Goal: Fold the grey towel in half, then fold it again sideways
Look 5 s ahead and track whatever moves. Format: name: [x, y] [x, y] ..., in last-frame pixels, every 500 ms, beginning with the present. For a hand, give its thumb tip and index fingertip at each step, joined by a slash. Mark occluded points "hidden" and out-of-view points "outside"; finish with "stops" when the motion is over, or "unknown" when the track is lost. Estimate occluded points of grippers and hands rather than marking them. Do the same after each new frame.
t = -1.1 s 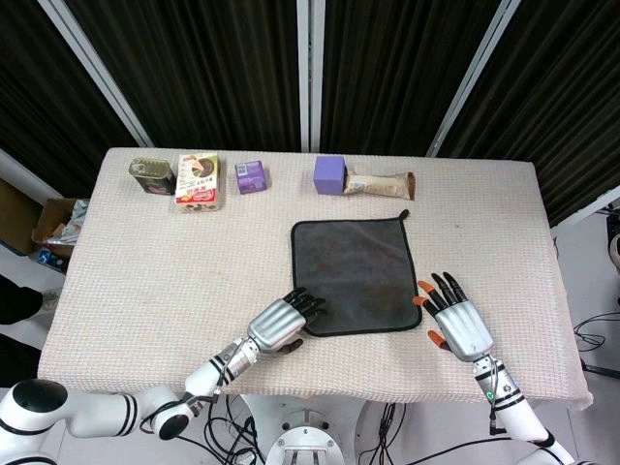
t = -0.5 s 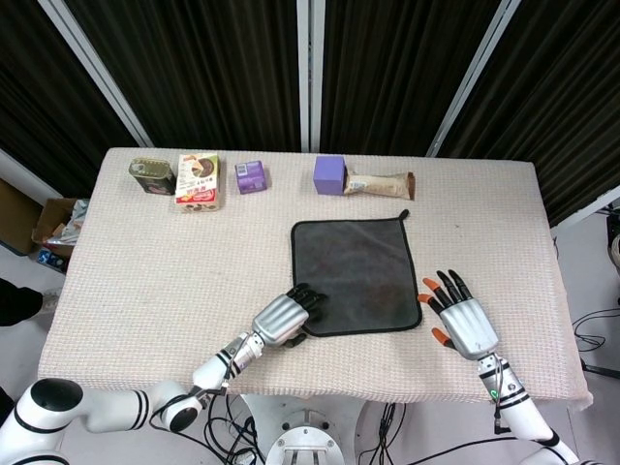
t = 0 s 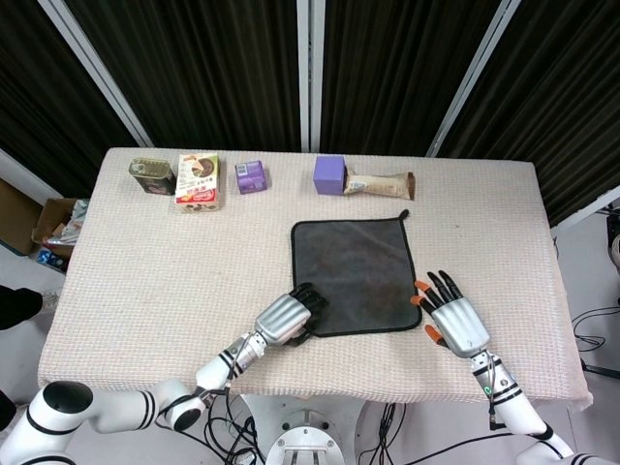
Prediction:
grey and green towel: [355, 276] [355, 276] [352, 279] [343, 288] [336, 289] [336, 277] [334, 269] [333, 265] stops
left robot hand: [310, 333]/[320, 318] [310, 333]/[319, 319] [305, 335]/[313, 320] [288, 341]/[295, 325] [277, 335]/[286, 318] [275, 300]/[285, 286] [274, 266]/[281, 253] [271, 251]/[279, 232] [266, 240]/[273, 206] [232, 243]/[237, 200] [201, 264]/[204, 220]
right robot hand: [427, 326]/[412, 299] [420, 329]/[410, 313] [413, 329]/[403, 315] [401, 338]/[392, 325] [391, 330]/[384, 315] [388, 296]/[382, 282] [389, 268]/[383, 251] [385, 253]/[381, 236] [386, 249]/[379, 224] [394, 251]/[378, 210] [398, 251]/[390, 240]

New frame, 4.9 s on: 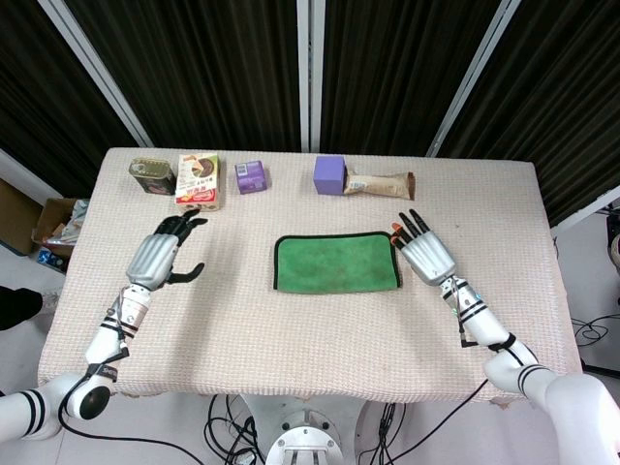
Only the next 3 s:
grey and green towel: [336, 264] [336, 264] [337, 264] [342, 264] [332, 263] [319, 263] [315, 264]
left robot hand: [202, 264]/[206, 221] [195, 263]/[196, 219] [191, 263]/[192, 219] [186, 263]/[186, 218] [180, 265]/[179, 219] [176, 267]/[175, 220] [164, 268]/[162, 221]
right robot hand: [399, 250]/[392, 238] [391, 255]/[383, 247] [388, 255]/[379, 249] [386, 253]/[377, 246] [341, 257]/[331, 248] [296, 263]/[285, 253] [285, 247]/[272, 229]

